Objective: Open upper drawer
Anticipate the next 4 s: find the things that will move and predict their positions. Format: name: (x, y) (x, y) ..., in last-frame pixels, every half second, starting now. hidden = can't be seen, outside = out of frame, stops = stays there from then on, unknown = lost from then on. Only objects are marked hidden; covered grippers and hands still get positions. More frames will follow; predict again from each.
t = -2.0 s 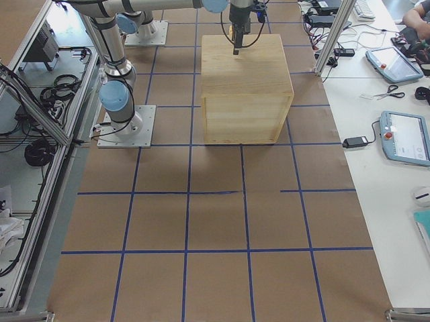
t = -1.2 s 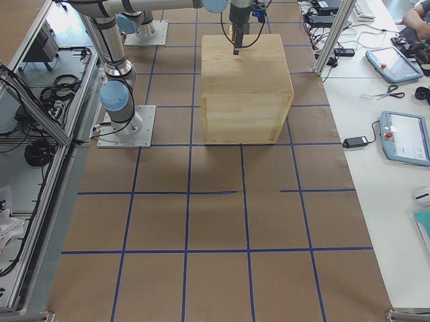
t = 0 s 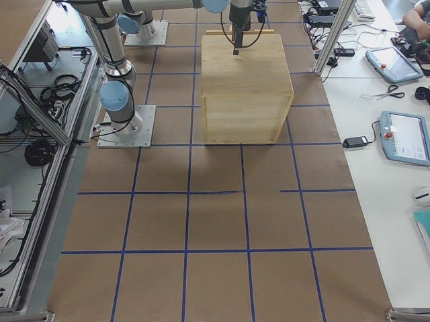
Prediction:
wooden upper drawer: (241, 51) (241, 46) (240, 40) (239, 36) (239, 33) stops

